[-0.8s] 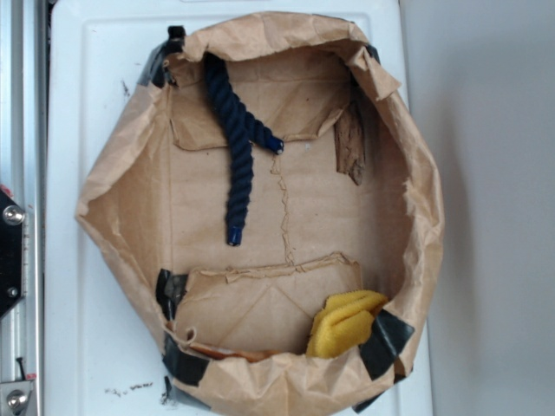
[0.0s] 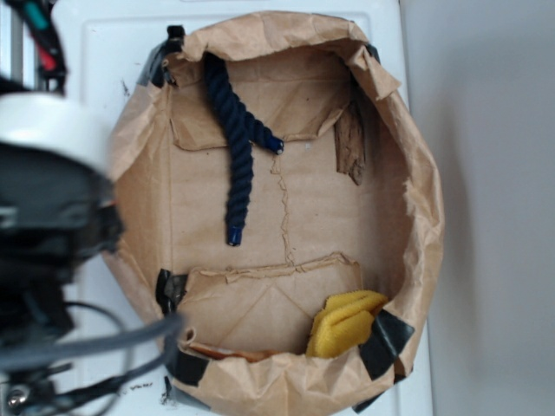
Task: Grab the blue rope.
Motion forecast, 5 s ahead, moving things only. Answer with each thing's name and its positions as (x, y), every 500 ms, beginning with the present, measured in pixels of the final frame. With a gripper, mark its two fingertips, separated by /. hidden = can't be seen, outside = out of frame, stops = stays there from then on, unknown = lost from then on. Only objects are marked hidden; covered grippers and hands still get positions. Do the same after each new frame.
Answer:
black robot gripper: outside outside (227, 279)/(279, 236) (299, 218)/(330, 168) (282, 196)/(312, 149) (269, 193)/(301, 148) (257, 185)/(289, 142) (245, 172)/(275, 128) (238, 169)/(268, 127) (235, 164)/(263, 127) (237, 161)/(260, 132)

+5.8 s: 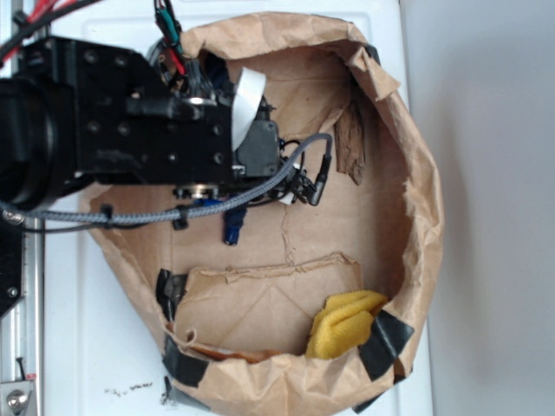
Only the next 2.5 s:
dark blue rope: (239, 141) (239, 141) (248, 140) (255, 139) (251, 142) (241, 178)
black robot gripper: (240, 156)/(256, 139) (240, 157)/(257, 139) (250, 155)/(266, 138) (258, 153)/(274, 137) (253, 155)/(269, 139) (237, 203)/(256, 180)

